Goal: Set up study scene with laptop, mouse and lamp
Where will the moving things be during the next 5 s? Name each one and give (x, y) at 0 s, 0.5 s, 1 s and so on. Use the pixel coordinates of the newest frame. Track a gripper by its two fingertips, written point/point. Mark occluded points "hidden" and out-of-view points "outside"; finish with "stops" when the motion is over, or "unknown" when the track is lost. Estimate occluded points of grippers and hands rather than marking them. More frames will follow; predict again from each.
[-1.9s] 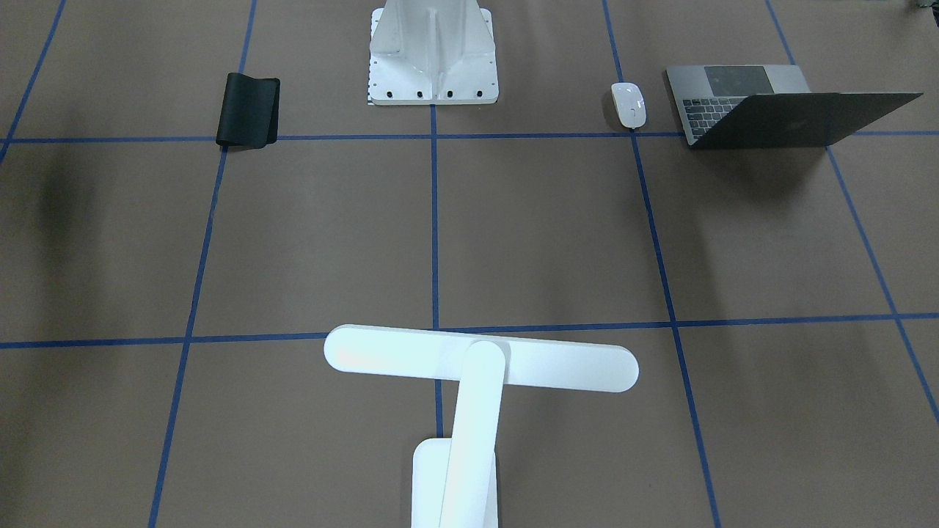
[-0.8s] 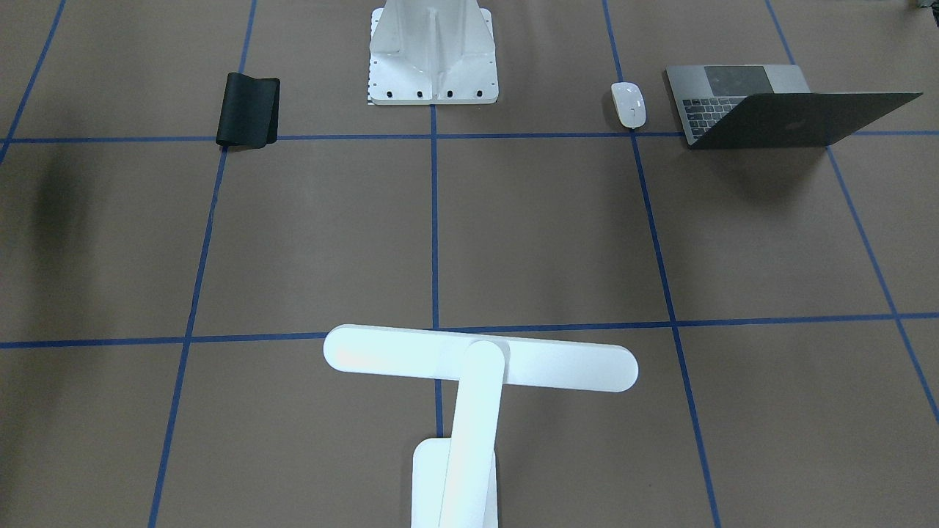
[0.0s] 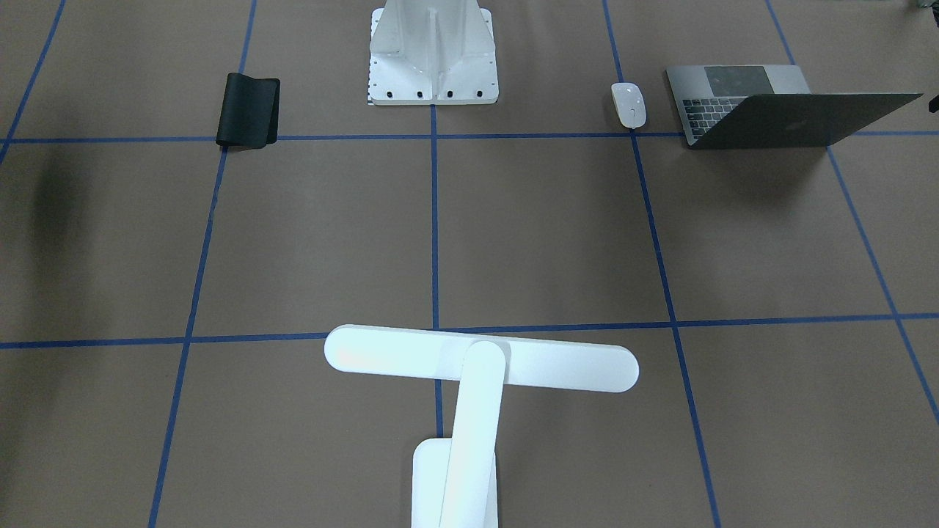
gray open laptop: (775, 109) (775, 109) (775, 109) (775, 109) (775, 109) (776, 109) (778, 110) (778, 110) (773, 108) (768, 106) (762, 123)
robot's left gripper: outside/(933, 110) (920, 143)/(873, 105) (874, 130)/(836, 88) (831, 131)/(800, 86) (811, 140)/(784, 94) (792, 137)/(770, 93) (780, 130)/(762, 90) (770, 121)/(762, 99) (763, 118)/(758, 101) (762, 112)/(761, 109) (770, 115)/(769, 112)

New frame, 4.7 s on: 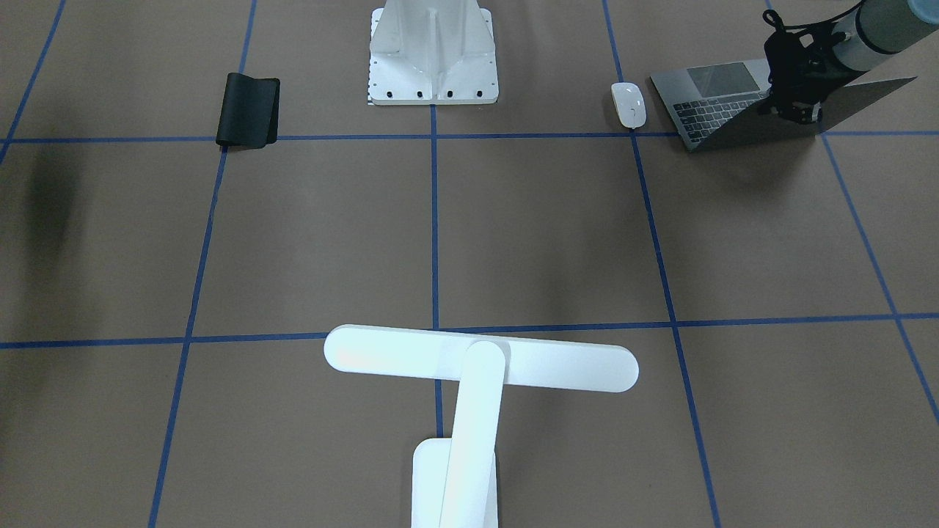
gray open laptop: (766, 106) (759, 140) (752, 174) (745, 208) (699, 216) (653, 223) (595, 224) (536, 224) (526, 226) (540, 228) (541, 231)
robot's left gripper: (763, 111)/(762, 108) (772, 135)/(771, 132) (756, 190)/(755, 187) (737, 205)/(735, 202) (678, 218)/(677, 214) (614, 214)/(613, 210) (541, 218)/(540, 215) (475, 218)/(474, 215) (457, 226)/(456, 223) (483, 224)/(482, 221) (490, 216)/(490, 213)

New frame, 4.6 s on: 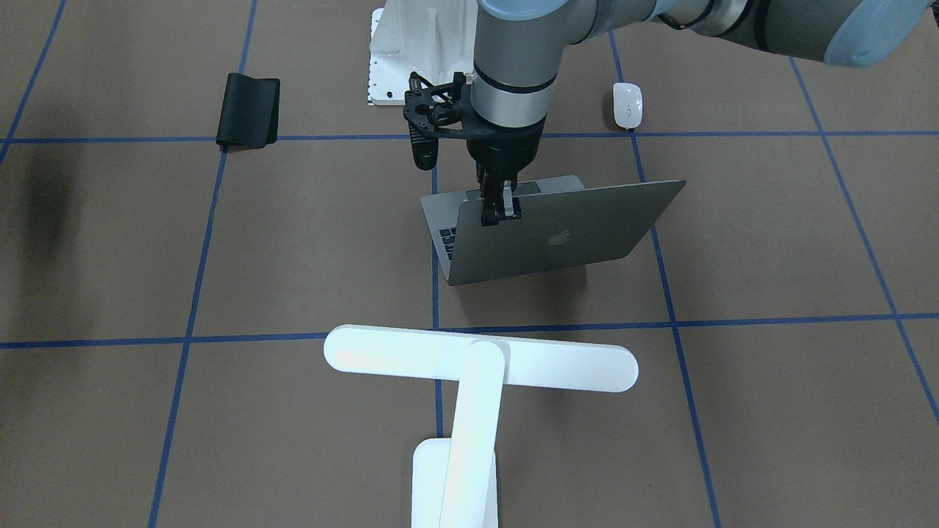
gray open laptop: (543, 229) (540, 232) (537, 235) (534, 238) (529, 240) (525, 242) (520, 242) (515, 242) (516, 253) (519, 269) (517, 273)
robot's left gripper: (489, 223)/(488, 220) (486, 214)/(485, 211) (463, 211)/(463, 208) (456, 216)/(456, 213) (452, 221)/(451, 218) (456, 222)/(455, 219) (451, 222)/(451, 219) (448, 226)/(447, 223) (453, 247)/(452, 244) (456, 257)/(456, 254) (455, 266)/(455, 263)

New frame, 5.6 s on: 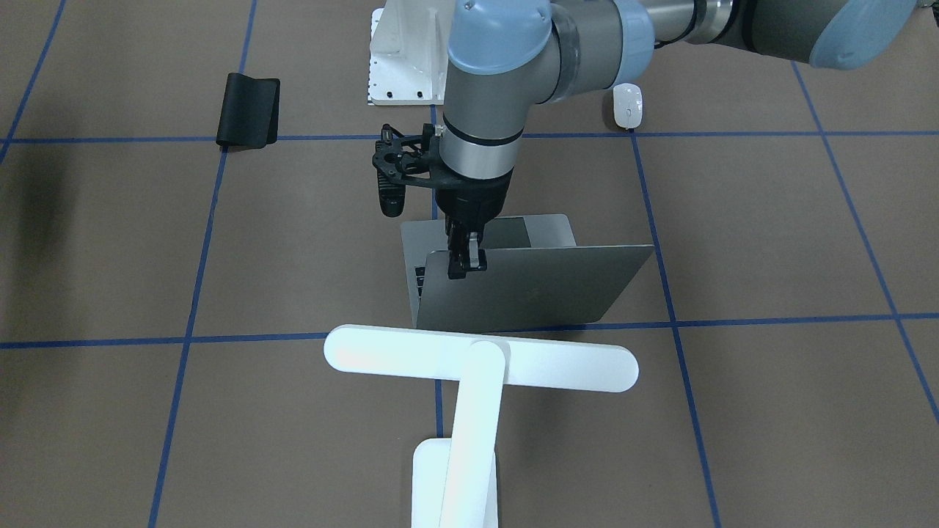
robot's left gripper: (456, 275)/(456, 272) (454, 282)/(454, 279) (455, 284)/(453, 275) (455, 286)/(451, 266) (465, 268)/(458, 246) (526, 247)/(506, 212) (669, 231)/(631, 187) (830, 231)/(770, 189) (867, 231)/(808, 197) (876, 217)/(820, 188) (884, 207)/(830, 182)
robot's right gripper: outside outside outside outside outside outside outside (71, 195)/(16, 217) (143, 170)/(98, 184) (156, 134)/(119, 147) (194, 119)/(156, 134)

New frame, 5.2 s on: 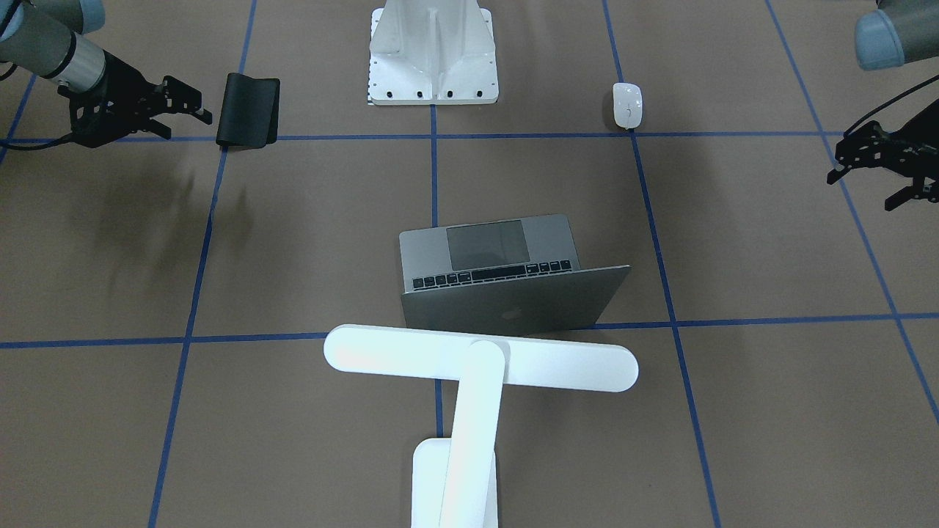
robot's right gripper: (208, 119)/(170, 133) (231, 114)/(196, 126) (238, 103)/(206, 115) (238, 102)/(211, 112) (234, 105)/(207, 114) (231, 107)/(209, 114) (224, 116)/(207, 120) (226, 119)/(210, 123) stops

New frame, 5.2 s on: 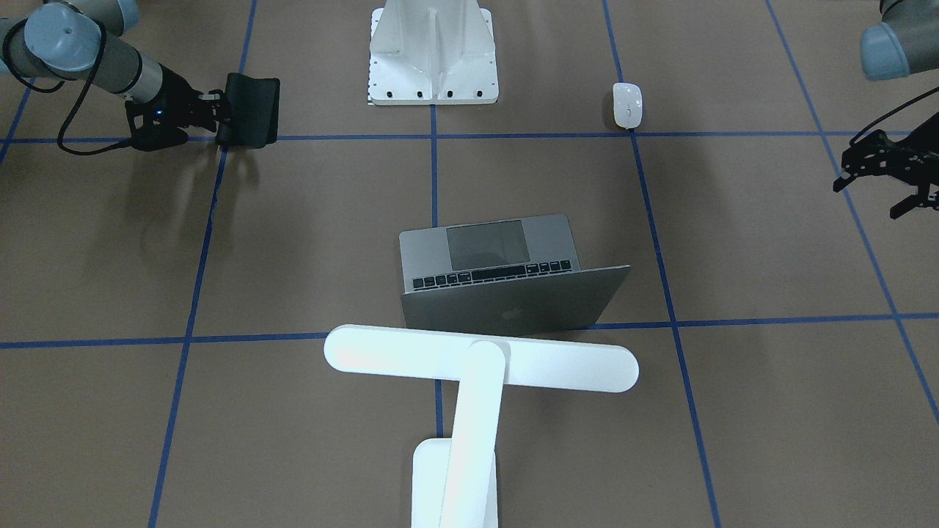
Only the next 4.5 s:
black mouse pad: (248, 110) (249, 110) (247, 114) (244, 119) (242, 129) (239, 155) (236, 181) (241, 200) (254, 209) (267, 218)
robot's right gripper: (233, 122)/(216, 126) (234, 122)/(218, 125) (230, 122)/(222, 124) (225, 123)/(223, 123) (215, 132)/(214, 132) (192, 147)/(191, 148) (203, 178)/(202, 179) (216, 199)/(214, 199) (248, 213)/(246, 214) (252, 228)/(250, 228)

